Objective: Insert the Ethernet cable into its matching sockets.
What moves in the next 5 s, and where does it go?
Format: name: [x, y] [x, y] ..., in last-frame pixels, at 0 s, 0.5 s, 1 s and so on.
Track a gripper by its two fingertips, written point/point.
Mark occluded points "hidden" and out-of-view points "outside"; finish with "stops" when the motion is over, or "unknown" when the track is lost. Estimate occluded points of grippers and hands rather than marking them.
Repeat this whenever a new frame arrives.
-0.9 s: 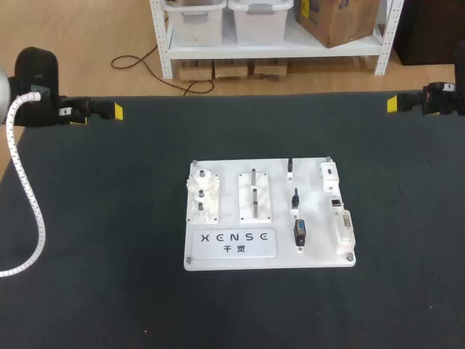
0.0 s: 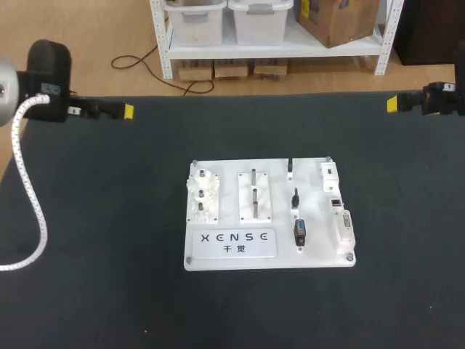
robot's left gripper: [94, 109]/[128, 113] [139, 120]/[163, 144] [181, 139]/[186, 177] [206, 151]/[203, 190] [217, 159]/[219, 197] [219, 159]/[223, 197] stops
robot's right gripper: [390, 108]/[423, 111] [390, 108]/[423, 111] [390, 108]/[423, 111] [390, 108]/[423, 111] [390, 108]/[423, 111] [390, 108]/[423, 111] [362, 112]/[396, 114] [327, 128]/[367, 131] [295, 153]/[341, 150] [276, 177]/[323, 174] [274, 193]/[319, 191]

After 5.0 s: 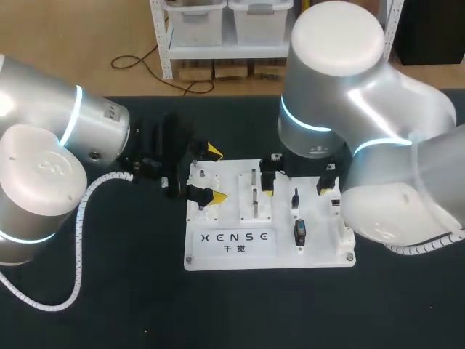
black Ethernet plug: [296, 198] [297, 196] [298, 193] [299, 190] [313, 190] [327, 191] [336, 191] stops
robot's right gripper: [274, 193]/[319, 191] [283, 200]/[309, 199] [291, 201]/[300, 200] [296, 191]/[303, 190] [320, 186]/[327, 186] [330, 190]/[337, 190] [331, 193]/[338, 193] [333, 193]/[339, 193] stops

